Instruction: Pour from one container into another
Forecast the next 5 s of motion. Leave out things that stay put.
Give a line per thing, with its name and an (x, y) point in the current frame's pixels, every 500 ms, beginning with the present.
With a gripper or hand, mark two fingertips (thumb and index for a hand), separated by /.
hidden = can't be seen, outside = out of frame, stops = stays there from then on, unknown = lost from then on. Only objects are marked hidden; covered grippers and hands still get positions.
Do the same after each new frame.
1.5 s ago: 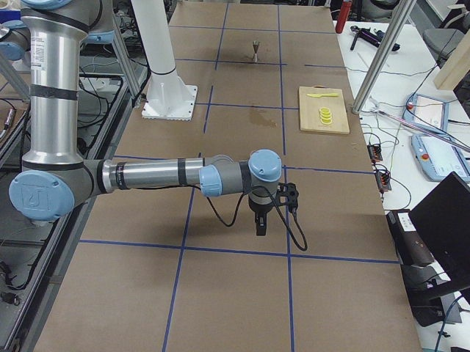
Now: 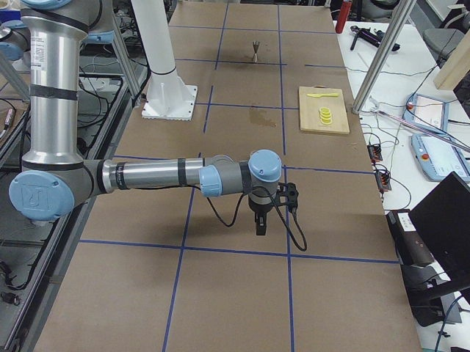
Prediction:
robot's left gripper: outside outside/(268, 0) outside/(268, 1) outside/(271, 2) (278, 9)/(274, 13) (275, 23)/(272, 28) (267, 29)/(266, 35) (258, 35)/(257, 42) (256, 39)/(255, 47) (256, 43)/(255, 51) (257, 47)/(256, 55)
robot's right gripper: (259, 207)/(260, 231) (258, 200)/(260, 224) (261, 197)/(263, 220) (259, 193)/(263, 216) (260, 186)/(266, 208) stops

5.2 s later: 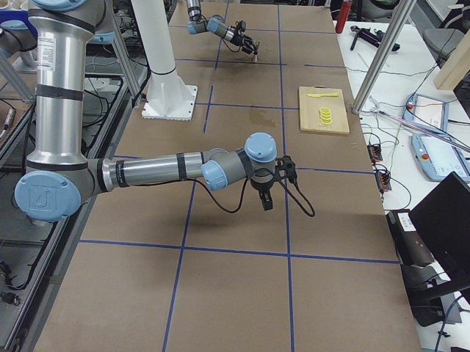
robot's right gripper: (260, 184)/(266, 206) (260, 185)/(266, 207) (260, 185)/(266, 207) (260, 185)/(266, 207) (260, 185)/(266, 207) (260, 185)/(266, 207) (260, 185)/(266, 207) (260, 185)/(267, 207) (263, 177)/(270, 198) (259, 161)/(262, 180) (246, 147)/(248, 163)

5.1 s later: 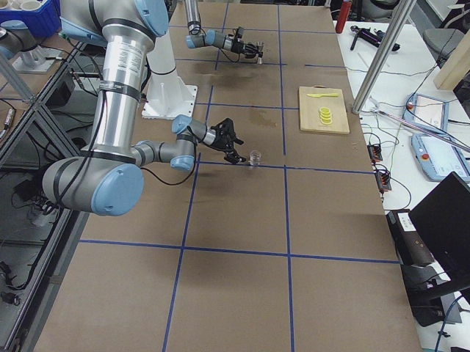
metal jigger: (260, 53) (260, 53) (260, 53) (260, 53) (260, 53) (260, 53) (260, 53) (260, 53) (260, 56) (261, 59) (260, 65)
small clear glass cup: (255, 158) (255, 158) (255, 158) (255, 158) (255, 158) (255, 157) (255, 157) (255, 157) (258, 143) (262, 122) (263, 103)
robot's left gripper: (262, 56)/(262, 58) (262, 56)/(262, 58) (263, 56)/(262, 58) (263, 56)/(262, 58) (263, 56)/(262, 58) (262, 56)/(262, 58) (262, 56)/(262, 58) (262, 56)/(262, 58) (262, 56)/(262, 58) (263, 62)/(262, 65) (263, 70)/(262, 72)
robot's right gripper: (244, 145)/(247, 162) (236, 142)/(238, 156) (237, 143)/(239, 157) (244, 144)/(245, 158) (249, 148)/(250, 162) (256, 150)/(256, 164) (258, 154)/(258, 167) (259, 156)/(260, 165) (262, 145)/(262, 152) (266, 120)/(268, 127) (266, 95)/(268, 101)

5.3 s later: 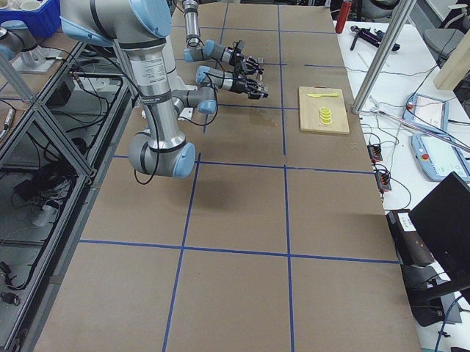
metal jigger: (260, 69) (260, 73) (261, 78) stops
small clear glass cup: (263, 90) (263, 78) (263, 65) (264, 64) stops
hand on the left: outside outside outside outside outside (64, 149)/(61, 152) (11, 233)/(6, 235) (22, 241)/(16, 244) (34, 238)/(29, 241) (44, 224)/(40, 226) (44, 224)/(39, 227)
hand on the right: outside outside outside outside outside (79, 128)/(81, 133) outside outside (48, 237)/(45, 242) (41, 233)/(39, 238) (40, 233)/(38, 238)
robot's left gripper: (263, 75)/(262, 78) (264, 80)/(263, 82) (264, 81)/(263, 84) (264, 82)/(263, 84) stops
robot's right gripper: (266, 84)/(268, 89) (266, 73)/(268, 78) (266, 65)/(268, 69) (267, 65)/(269, 67) (268, 66)/(271, 68) (268, 67)/(271, 69) stops

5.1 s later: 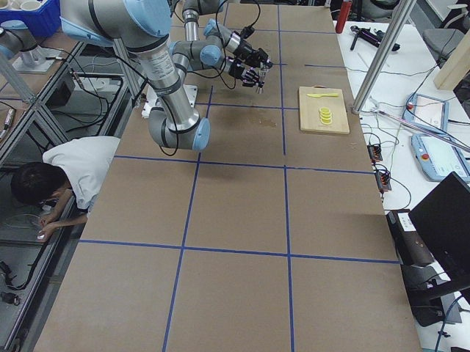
metal jigger: (261, 81) (261, 81) (261, 81) (261, 81) (261, 81) (261, 81) (260, 80) (259, 73) (257, 62) (255, 49) (254, 43)
small clear glass cup: (267, 64) (267, 64) (268, 64) (268, 63) (268, 62) (268, 61) (268, 60) (266, 77) (265, 99) (264, 123) (262, 130)
hand on the left: (44, 224)/(39, 227) (44, 224)/(39, 226) (44, 224)/(39, 226) (51, 222)/(46, 224) (57, 220)/(52, 223) (64, 218)/(58, 222) (57, 218)/(51, 222) (54, 219)/(49, 223) outside outside (76, 126)/(74, 130)
hand on the right: (40, 233)/(37, 238) (37, 233)/(34, 239) (35, 233)/(31, 239) (41, 238)/(38, 243) (47, 242)/(44, 247) (53, 247)/(51, 251) (57, 237)/(55, 242) (64, 231)/(62, 236) (77, 212)/(75, 218) (93, 189)/(90, 193) (99, 152)/(96, 156)
robot's left gripper: (264, 86)/(263, 88) (264, 85)/(263, 88) (264, 85)/(262, 88) (264, 85)/(262, 88) (264, 85)/(262, 88) (264, 85)/(262, 88) (263, 84)/(262, 86) (262, 78)/(261, 80) (261, 69)/(260, 71) (258, 50)/(256, 52) (257, 45)/(256, 47)
robot's right gripper: (267, 70)/(272, 67) (269, 70)/(275, 66) (270, 70)/(275, 65) (269, 71)/(275, 65) (269, 70)/(275, 64) (269, 66)/(275, 61) (269, 65)/(274, 63) (267, 76)/(270, 80) (268, 105)/(270, 111) (266, 125)/(268, 132) (265, 131)/(267, 138)

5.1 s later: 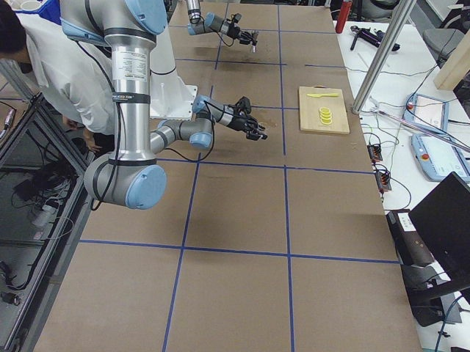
metal jigger: (254, 42) (253, 45) (251, 49) stops
robot's left gripper: (257, 46)/(256, 47) (256, 51)/(255, 53) (254, 54)/(254, 55) (253, 55)/(252, 57) (253, 55)/(252, 56) (254, 54)/(253, 55) (254, 54)/(253, 55) (253, 54)/(253, 56) (253, 54)/(252, 56) (253, 54)/(252, 57) (251, 52)/(248, 60)
robot's right gripper: (265, 131)/(267, 138) (265, 130)/(267, 137) (265, 130)/(266, 137) (265, 127)/(267, 135) (265, 127)/(267, 134) (265, 126)/(267, 133) (265, 125)/(267, 133) (266, 123)/(268, 130) stops

